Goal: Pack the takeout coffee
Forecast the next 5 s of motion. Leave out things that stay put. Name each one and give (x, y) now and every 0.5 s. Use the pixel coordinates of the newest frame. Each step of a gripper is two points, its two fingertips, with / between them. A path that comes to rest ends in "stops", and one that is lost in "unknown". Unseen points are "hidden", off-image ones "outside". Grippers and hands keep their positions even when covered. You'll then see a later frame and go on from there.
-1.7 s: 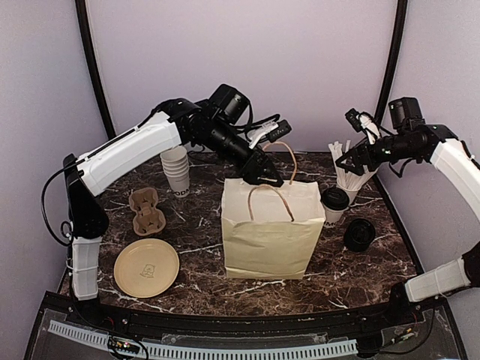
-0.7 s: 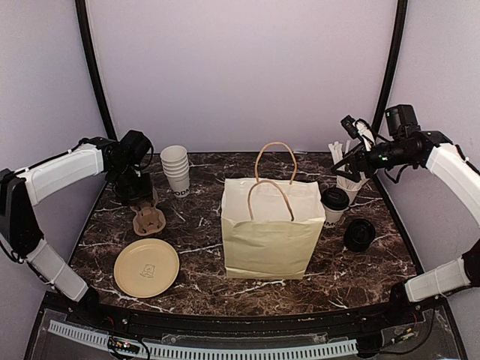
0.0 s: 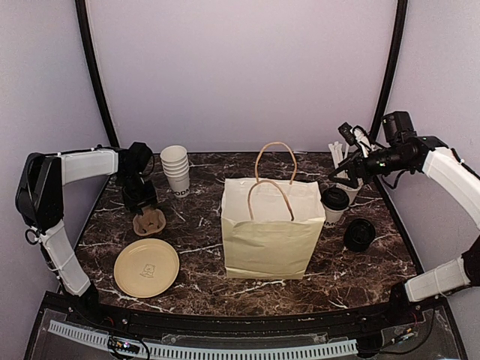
brown cardboard cup carrier: (147, 211) (147, 211) (147, 211) (149, 203) (163, 159) (186, 117) (232, 123) (262, 141) (273, 167) (275, 192) (276, 214)
robot's left gripper: (142, 212)/(154, 207) (140, 212)/(151, 208) (142, 209)/(151, 205) (142, 210)/(148, 208) (142, 174)/(147, 172) (181, 114)/(183, 113) (227, 116)/(226, 118) (260, 137)/(259, 140) (270, 160)/(269, 164) (272, 196)/(272, 200) (276, 211)/(277, 215)
robot's right gripper: (330, 177)/(340, 166) (329, 177)/(339, 166) (328, 179)/(338, 168) (328, 179)/(338, 169) (329, 165)/(337, 152) (296, 172)/(295, 156) (289, 165)/(288, 158) (288, 162)/(288, 162) (288, 163)/(288, 162) (287, 165)/(287, 165) (289, 170)/(289, 169)

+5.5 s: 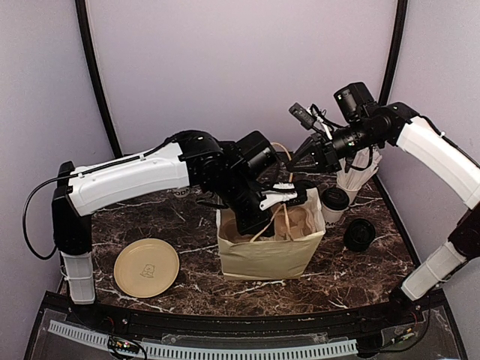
cream paper bag with handles: (269, 232) (260, 237) stops
brown cardboard cup carrier: (269, 228) (257, 234) (256, 243) hidden hidden hidden hidden hidden hidden hidden hidden
robot's left gripper: (270, 230)/(271, 235) (260, 238)/(262, 244) (257, 248)/(259, 254) (253, 259)/(255, 266) (251, 259)/(254, 269) (248, 250)/(255, 268) (253, 214)/(261, 236) (253, 171)/(263, 194) (220, 133)/(237, 155) (209, 134)/(232, 155) (212, 141)/(233, 165)
robot's right gripper: (287, 169)/(287, 166) (308, 156)/(307, 148) (319, 170)/(320, 162) (318, 174)/(319, 166) (317, 174)/(319, 166) (320, 175)/(322, 166) (322, 174)/(326, 165) (324, 174)/(330, 165) (329, 187)/(337, 177) (347, 223)/(357, 207) (346, 213)/(354, 197)

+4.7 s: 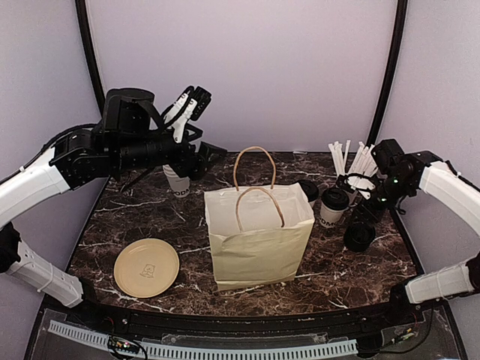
cream paper bag with handles: (258, 236) (258, 236) (258, 236) (238, 226) (223, 220) stops
white coffee cup with black lid: (304, 200) (304, 200) (304, 200) (304, 200) (304, 200) (304, 200) (305, 201) (308, 175) (296, 149) (264, 167) (244, 188)
robot's left gripper: (201, 134)/(225, 153) (233, 147)/(253, 170) (251, 163)/(252, 163) (228, 151)/(234, 159) (226, 153)/(237, 165) (226, 157)/(236, 170) (223, 155)/(235, 170) (214, 156)/(226, 171) (224, 140)/(224, 140) (227, 146)/(228, 146) (222, 145)/(223, 145)
robot's right gripper: (350, 224)/(359, 208) (344, 211)/(352, 195) (338, 212)/(345, 195) (305, 193)/(314, 176) (301, 193)/(311, 177) (300, 194)/(309, 181) (302, 195)/(310, 181) (313, 168)/(322, 153) (316, 134)/(320, 115) (294, 151)/(291, 127) (247, 193)/(249, 165)

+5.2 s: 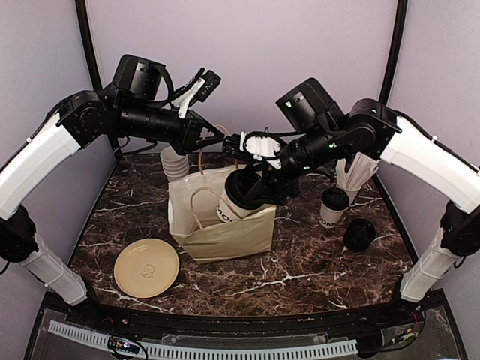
cream paper bag with handles: (223, 217) (239, 228) (250, 248) (252, 250) (255, 248) (256, 252) (257, 254) (258, 255) (257, 252) stops
brown cardboard cup carrier: hidden (236, 238) (238, 238) (241, 239) (244, 242) stops
white coffee cup with black lid: (239, 197) (256, 220) (270, 248) (277, 242) hidden hidden hidden hidden hidden hidden hidden
robot's left gripper: (222, 138)/(223, 138) (224, 139)/(238, 151) (209, 125)/(225, 139) (220, 177)/(237, 190) (226, 182)/(242, 194) (234, 191)/(249, 202) (235, 196)/(250, 206) (238, 203)/(252, 213) stops
robot's right gripper: (245, 201)/(247, 172) (262, 227)/(261, 197) (280, 255)/(271, 223) (289, 253)/(282, 221) (283, 245)/(280, 214) (282, 258)/(278, 227) (281, 259)/(278, 230) (277, 255)/(275, 226) (272, 252)/(272, 224) (267, 250)/(267, 222) (266, 251)/(265, 224)

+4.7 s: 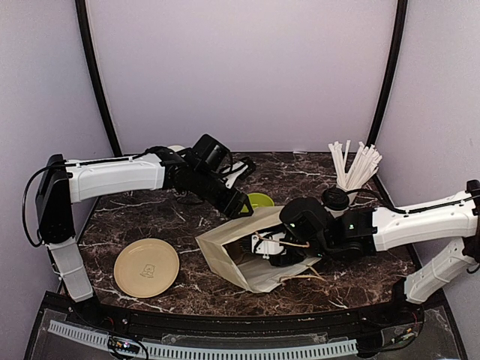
cream paper bag with handles: (256, 249) (255, 249) (255, 249) (254, 249) (255, 256) (250, 260) (240, 257) (235, 255) (239, 251) (245, 245) (252, 243)
brown cardboard cup carrier: (243, 243) (243, 243) (243, 243) (243, 244) (246, 253) (248, 264) (240, 269) hidden hidden hidden hidden
white coffee cup with black lid: hidden hidden hidden hidden hidden (257, 258) (251, 257) (247, 254) (251, 252) (257, 249) (265, 247)
robot's left gripper: (238, 204)/(252, 214) (228, 202)/(242, 212) (224, 208)/(237, 218) (225, 213)/(237, 222) (231, 224)/(240, 231) (229, 225)/(239, 234) (207, 192)/(219, 200) (198, 162)/(211, 170) (186, 148)/(200, 156) (180, 168)/(192, 184) (220, 167)/(232, 182)
robot's right gripper: (266, 250)/(266, 223) (265, 252)/(264, 224) (265, 249)/(265, 221) (261, 248)/(261, 221) (262, 254)/(261, 226) (261, 262)/(256, 235) (257, 264)/(252, 239) (253, 260)/(249, 236) (254, 261)/(251, 234) (254, 247)/(253, 212) (257, 245)/(255, 210)

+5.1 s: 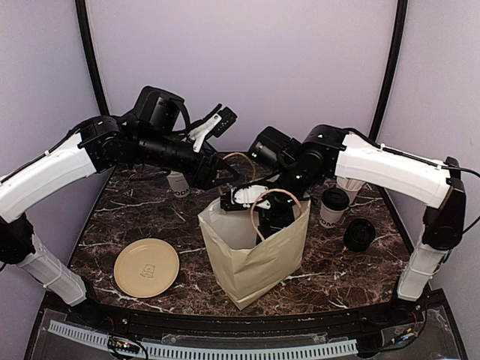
cream paper bag with handles: (255, 245) (262, 241) (257, 220) (257, 220) (257, 220) (257, 220) (257, 220) (257, 220) (257, 220) (256, 218) (242, 206)
white coffee cup with black lid: (333, 207) (333, 207) (333, 207) (333, 207) (333, 207) (332, 208) (333, 208) (334, 208) (333, 211) (329, 220) (319, 245)
robot's left gripper: (228, 166)/(238, 177) (251, 159)/(251, 159) (243, 146)/(245, 147) (235, 131)/(250, 148) (220, 134)/(235, 153) (222, 140)/(237, 159) (222, 143)/(237, 162) (221, 144)/(237, 164) (221, 147)/(236, 164) (249, 151)/(249, 151) (247, 140)/(254, 146)
robot's right gripper: (259, 245)/(257, 209) (276, 222)/(273, 184) (311, 182)/(315, 150) (331, 190)/(338, 174) (331, 197)/(342, 179) (330, 198)/(341, 181) (331, 201)/(343, 183) (332, 206)/(342, 190) (331, 207)/(340, 192) (330, 217)/(337, 200) (323, 246)/(324, 224)

